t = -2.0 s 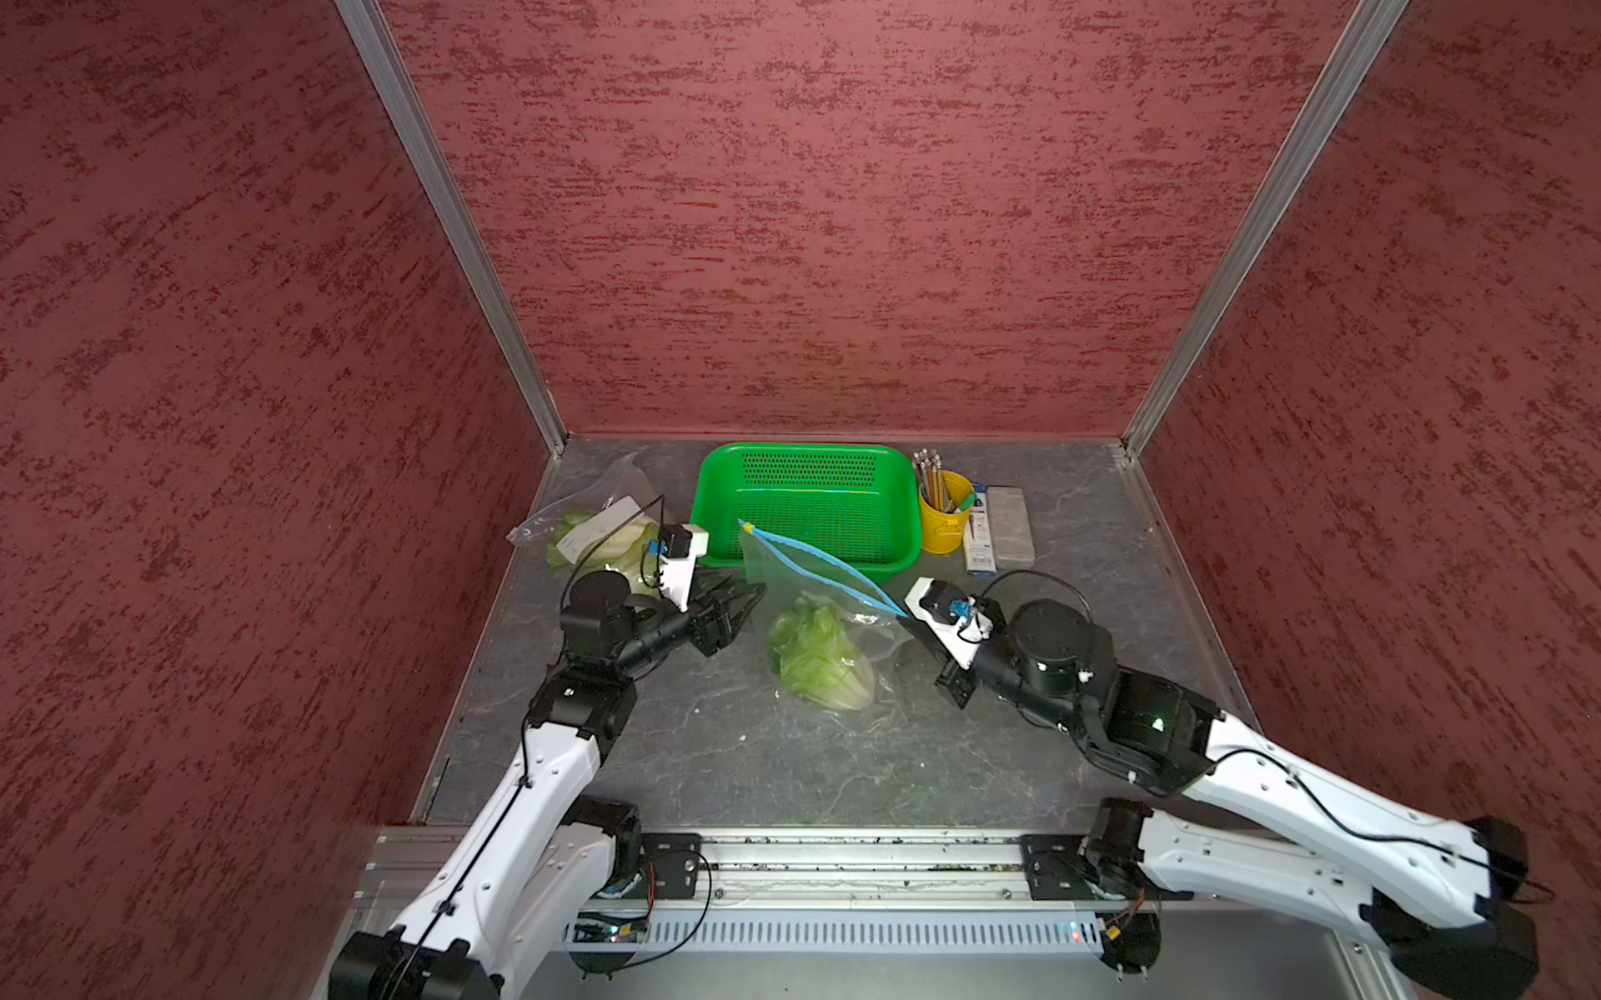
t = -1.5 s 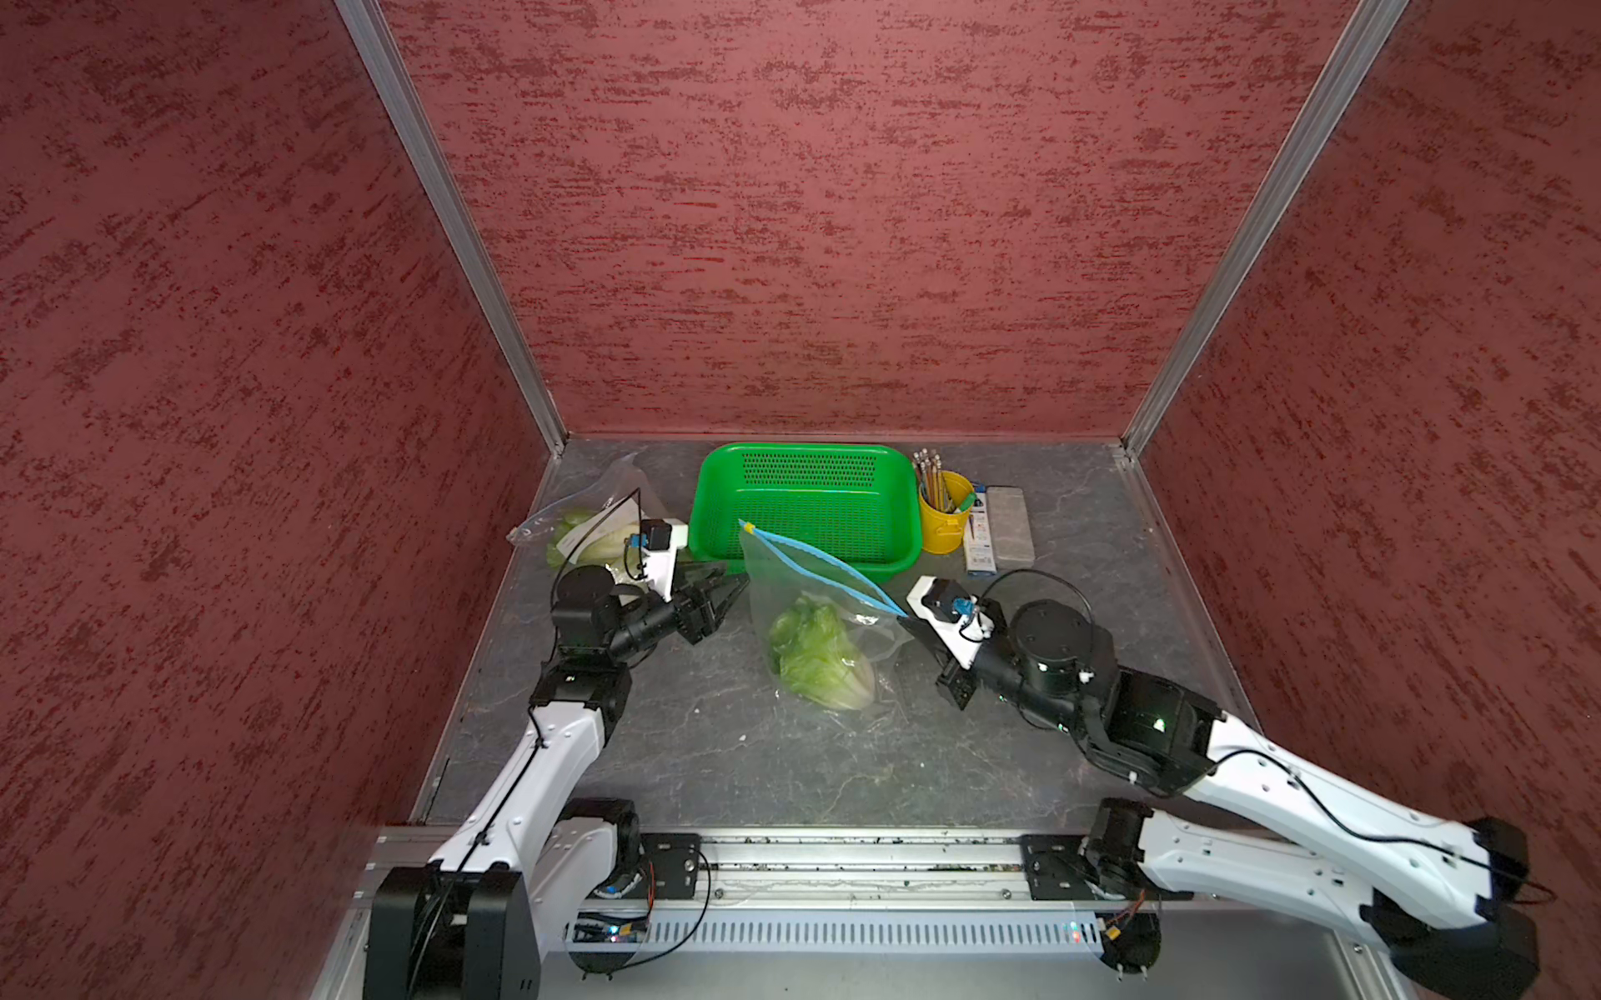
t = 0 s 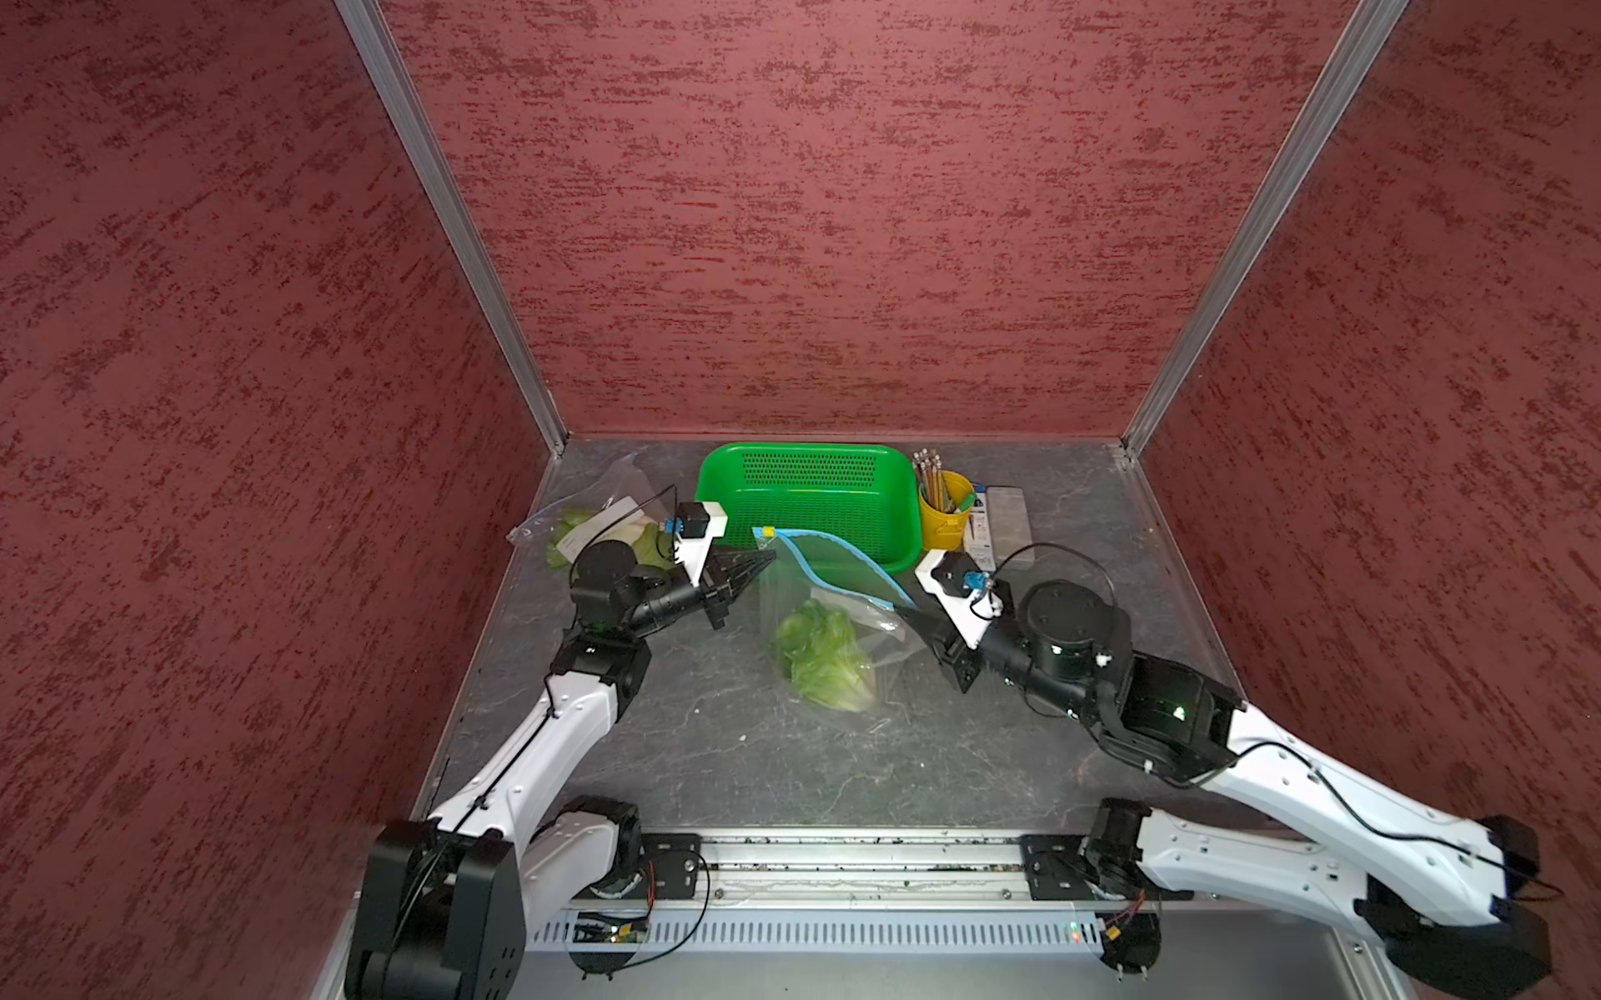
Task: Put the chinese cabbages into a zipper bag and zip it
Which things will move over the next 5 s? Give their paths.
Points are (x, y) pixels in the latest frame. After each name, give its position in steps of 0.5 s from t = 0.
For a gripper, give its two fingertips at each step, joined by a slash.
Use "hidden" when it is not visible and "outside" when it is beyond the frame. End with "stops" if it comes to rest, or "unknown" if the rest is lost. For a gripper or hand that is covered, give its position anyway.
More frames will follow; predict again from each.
chinese cabbage: (823, 652) (811, 641) (803, 632) (803, 630) (803, 631) (798, 630) (797, 629) (809, 631) (803, 627) (790, 626) (773, 629)
robot's left gripper: (773, 553)/(773, 553) (785, 554)/(785, 554) (793, 554)/(793, 554) (794, 555)/(794, 555) (793, 554)/(793, 554) (789, 552)/(789, 552) (790, 538)/(802, 558) (801, 525)/(809, 540) (806, 536)/(806, 536) (790, 537)/(790, 537) (760, 534)/(760, 534)
robot's right gripper: (895, 609)/(909, 591) (832, 569)/(850, 542) (806, 542)/(820, 517) (790, 538)/(799, 520) (792, 535)/(795, 528) (800, 540)/(803, 535) (813, 534)/(816, 529) (812, 537)/(814, 532) (815, 534)/(818, 529) (835, 546)/(837, 540) (858, 558)/(860, 553)

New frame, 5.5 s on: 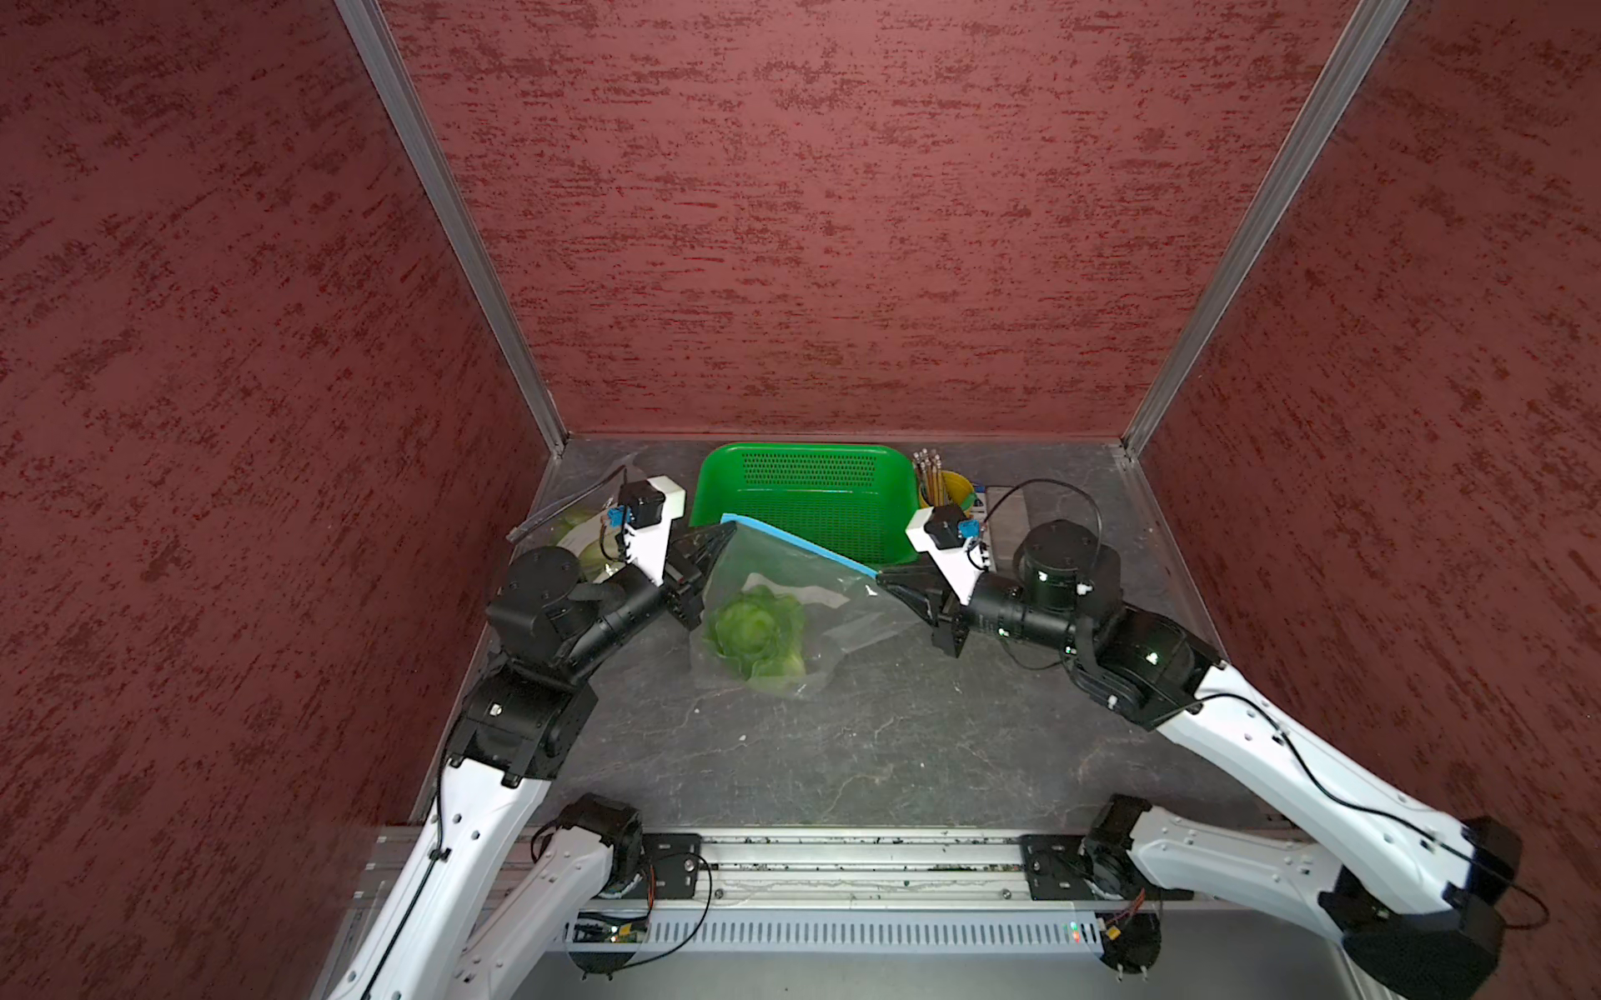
clear zipper bag with blue seal: (785, 605) (763, 595) (760, 590) (727, 558) (822, 615) (854, 629) stops
chinese cabbage: (756, 632) (735, 618) (733, 625) (688, 597) (761, 644) (785, 651) stops
robot's left gripper: (732, 524)/(732, 524) (706, 510)/(706, 510) (692, 506)/(692, 506) (690, 492)/(690, 492) (893, 648)/(893, 648) (955, 676)/(984, 692) (748, 574)/(816, 575) (563, 635)/(625, 604) (598, 589)/(657, 575) (612, 553)/(671, 545) (614, 556)/(672, 548)
robot's right gripper: (879, 578)/(881, 574) (887, 592)/(890, 588) (886, 595)/(893, 586) (879, 551)/(910, 525) (934, 523)/(973, 525) (978, 546)/(1021, 562) (1009, 528)/(1062, 556) (1046, 562)/(1105, 590) (1057, 570)/(1121, 590) (1052, 548)/(1114, 558) (1050, 547)/(1111, 556)

